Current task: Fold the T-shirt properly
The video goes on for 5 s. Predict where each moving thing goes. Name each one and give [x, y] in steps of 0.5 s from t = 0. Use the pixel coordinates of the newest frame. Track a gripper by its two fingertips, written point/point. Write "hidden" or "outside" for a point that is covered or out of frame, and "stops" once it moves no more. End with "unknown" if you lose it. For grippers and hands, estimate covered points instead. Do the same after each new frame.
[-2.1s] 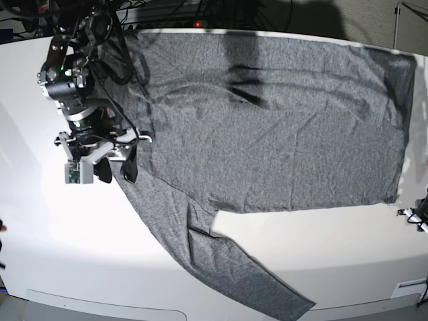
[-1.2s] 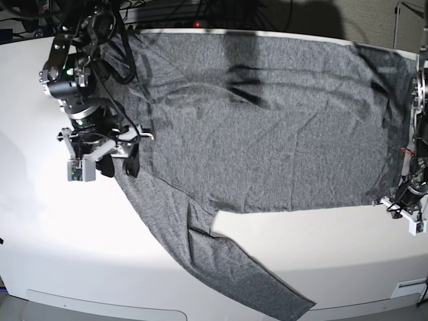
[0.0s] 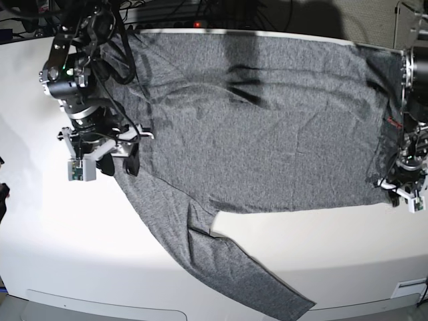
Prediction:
robot's left gripper: [403, 202]/[392, 204] [404, 208]/[393, 211] [407, 218]/[396, 220] [398, 200]/[388, 203] [385, 217]/[375, 213] [390, 217]/[380, 214] [393, 217]/[383, 212] [398, 197]/[385, 192] [400, 187]/[387, 186] [398, 211]/[385, 212] [362, 191]/[350, 191]

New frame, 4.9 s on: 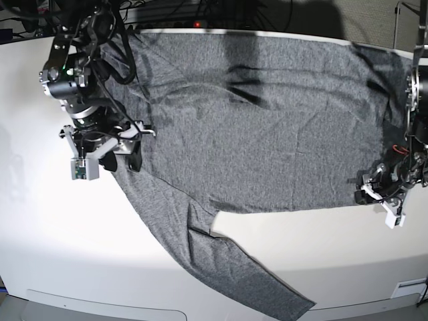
robot's left gripper: [365, 193]/[352, 193] [357, 185]/[345, 187] [376, 187]/[364, 189] [402, 203]/[389, 204] [405, 195]/[391, 194] [382, 181]/[366, 178] [373, 182]/[372, 182] [375, 186]/[374, 186] stops
robot's right gripper: [142, 176]/[121, 179] [141, 178]/[120, 181] [141, 179]/[120, 181] [141, 179]/[120, 181] [142, 172]/[122, 175] [142, 170]/[122, 173] [146, 171]/[125, 174] [142, 196]/[122, 198] [163, 227]/[145, 230] [145, 217]/[130, 218] [141, 217]/[141, 217]

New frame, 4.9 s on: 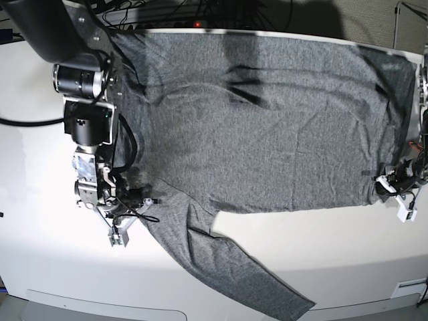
grey long-sleeved T-shirt: [250, 139] [250, 139] [251, 140] [251, 134] [247, 127] [242, 119] [237, 111] [233, 109] stops
robot's left gripper: [375, 186]/[374, 186] [375, 188]/[374, 188] [394, 202]/[393, 202] [407, 198]/[406, 198] [407, 184]/[407, 184] [418, 157]/[417, 157] [423, 130]/[422, 130] [422, 115]/[421, 115] [420, 104]/[419, 104] [419, 95]/[417, 94] [420, 114]/[412, 113]
robot's right gripper: [143, 217]/[140, 217] [140, 224]/[140, 224] [141, 224]/[141, 224] [139, 206]/[139, 206] [127, 194]/[126, 194] [123, 168]/[122, 168] [123, 141]/[123, 141] [105, 116]/[104, 116] [105, 105]/[104, 106] [110, 94]/[99, 99] [119, 110]/[107, 115]

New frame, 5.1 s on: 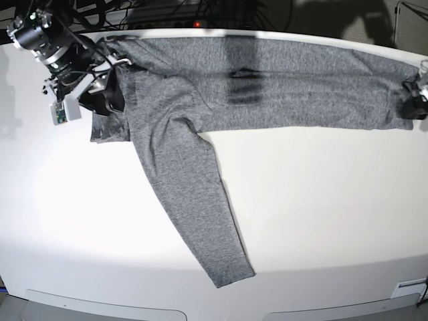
grey long-sleeved T-shirt: [231, 108] [231, 108] [232, 117] [232, 128] [233, 138] [221, 142] stops
robot's left gripper: [406, 115]/[398, 113] [380, 108]/[371, 107] [392, 111]/[382, 112] [389, 126]/[382, 126] [382, 136]/[375, 137] [380, 139]/[374, 139] [384, 153]/[378, 152] [398, 147]/[380, 141] [392, 139]/[374, 136] [391, 138]/[391, 138] [382, 132]/[382, 132]
robot's right gripper: [123, 112]/[111, 117] [163, 112]/[153, 116] [164, 128]/[155, 130] [159, 141]/[150, 142] [151, 148]/[142, 150] [128, 148]/[119, 150] [138, 159]/[129, 162] [136, 171]/[127, 175] stops

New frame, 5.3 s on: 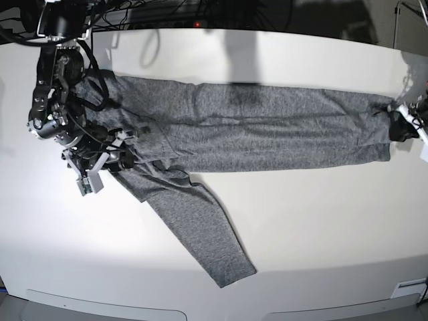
grey long-sleeved T-shirt: [220, 140] [220, 140] [221, 140] [221, 140] [221, 140] [221, 140] [221, 140] [221, 140] [223, 138] [226, 134] [226, 130]
robot's left gripper: [390, 138]/[390, 138] [384, 98]/[383, 98] [402, 93]/[402, 93] [391, 126]/[391, 126] [378, 168]/[368, 164] [371, 163]/[361, 160] [368, 161]/[358, 158] stops
robot's right gripper: [136, 171]/[127, 175] [136, 171]/[127, 175] [136, 171]/[127, 175] [136, 208]/[116, 216] [131, 214]/[113, 214] [214, 243]/[197, 248] [211, 250]/[211, 250] [205, 228]/[205, 228] [252, 194]/[252, 194] [264, 146]/[264, 146] [271, 207]/[271, 207]

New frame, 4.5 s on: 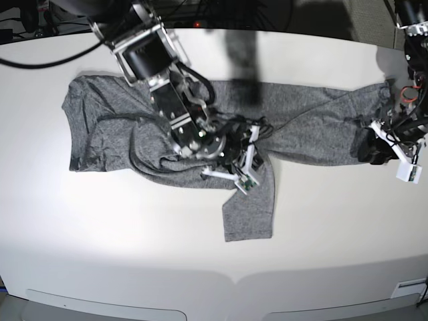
robot's left gripper: [368, 161]/[359, 158] [368, 161]/[359, 158] [365, 164]/[356, 161] [365, 164]/[356, 161] [365, 164]/[356, 161] [366, 167]/[357, 164] [376, 189]/[366, 186] [293, 209]/[283, 199] [291, 207]/[277, 198] [284, 199]/[270, 191] [280, 197]/[280, 196]
robot's right gripper: [264, 146]/[264, 146] [271, 207]/[271, 207] [246, 222]/[246, 222] [262, 200]/[262, 200] [305, 166]/[305, 166] [303, 177]/[297, 185] [285, 219]/[276, 228] [179, 233]/[168, 235] [113, 215]/[104, 215] [114, 220]/[105, 220] [132, 214]/[123, 215]

